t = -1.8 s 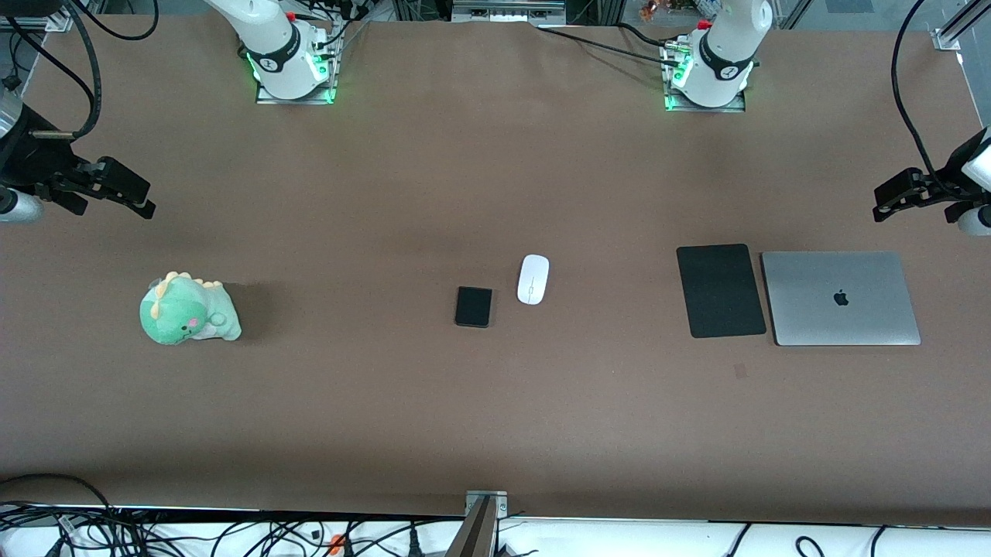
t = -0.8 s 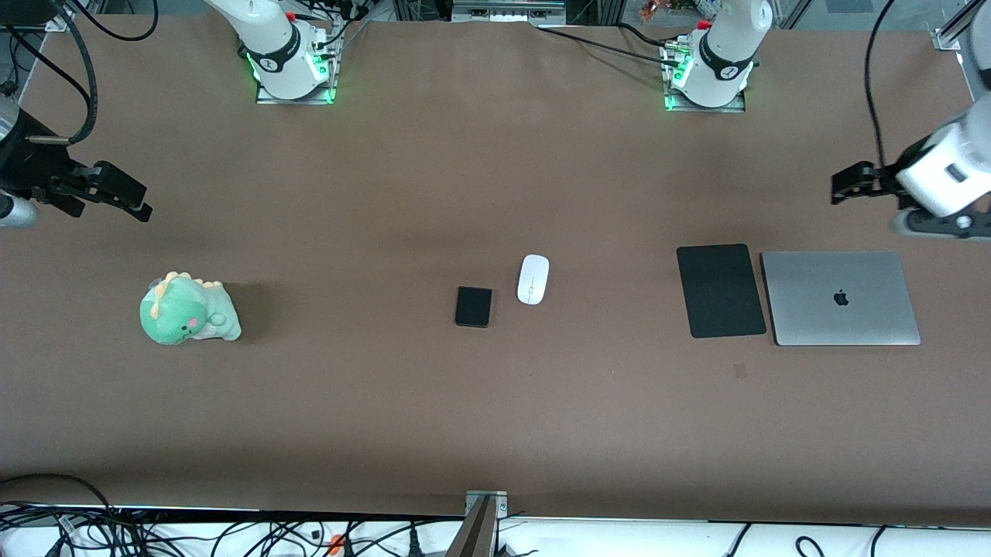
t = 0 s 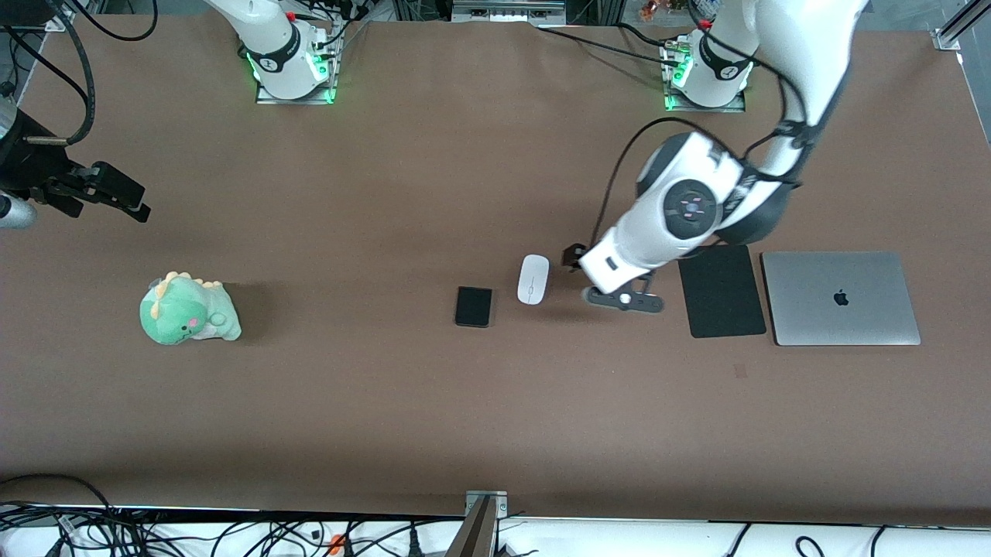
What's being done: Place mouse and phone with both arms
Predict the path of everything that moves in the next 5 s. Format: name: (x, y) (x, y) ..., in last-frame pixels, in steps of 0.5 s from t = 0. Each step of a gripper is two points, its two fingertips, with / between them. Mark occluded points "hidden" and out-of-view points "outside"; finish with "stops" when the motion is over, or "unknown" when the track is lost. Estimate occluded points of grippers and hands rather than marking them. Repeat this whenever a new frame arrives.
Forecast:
white computer mouse: (533, 278) (533, 278) (533, 278) (534, 281) hidden (726, 299) (726, 295) stops
robot's left gripper: (572, 268)/(616, 275) (518, 274)/(559, 281) (513, 276)/(552, 284) (518, 279)/(544, 284) (556, 295)/(584, 297) (688, 308)/(718, 304) (720, 299)/(749, 298) (710, 292)/(740, 292) (722, 289)/(766, 289) (792, 268)/(852, 272) (852, 231)/(922, 233)
robot's right gripper: (83, 212)/(144, 217) (83, 212)/(144, 217) (92, 212)/(155, 215) (90, 212)/(152, 215) (90, 206)/(152, 210) (101, 207)/(163, 210) (158, 228)/(213, 228) (278, 269)/(327, 275) (384, 288)/(426, 299) (435, 292)/(476, 296) (445, 289)/(485, 290)

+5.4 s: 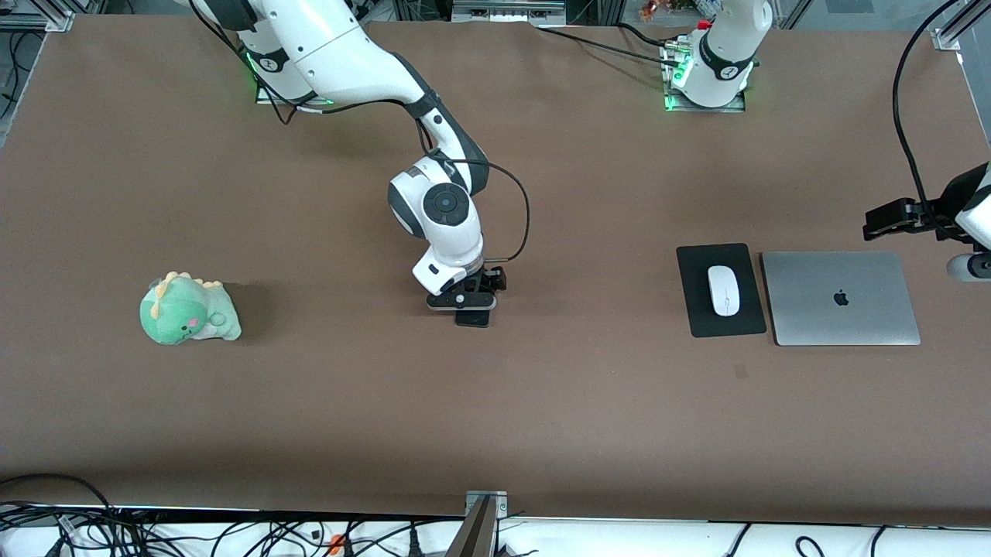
small black folded phone: (474, 306) (474, 306) (449, 316) (419, 326) (350, 334) (308, 318) (303, 313) stops
robot's left gripper: (868, 233)/(935, 232) (871, 210)/(935, 206) (862, 205)/(926, 203) (863, 205)/(926, 203) (863, 205)/(927, 203) (856, 204)/(920, 203) (856, 201)/(920, 200) (855, 200)/(920, 199) (814, 192)/(880, 194) (826, 193)/(891, 193) (828, 194)/(893, 194)
robot's right gripper: (451, 294)/(491, 294) (457, 298)/(496, 298) (454, 302)/(487, 302) (401, 316)/(436, 315) (332, 324)/(368, 321) (287, 306)/(322, 303) (286, 303)/(319, 300) (276, 305)/(317, 302) (246, 301)/(293, 299) (173, 243)/(227, 244) (137, 200)/(193, 200)

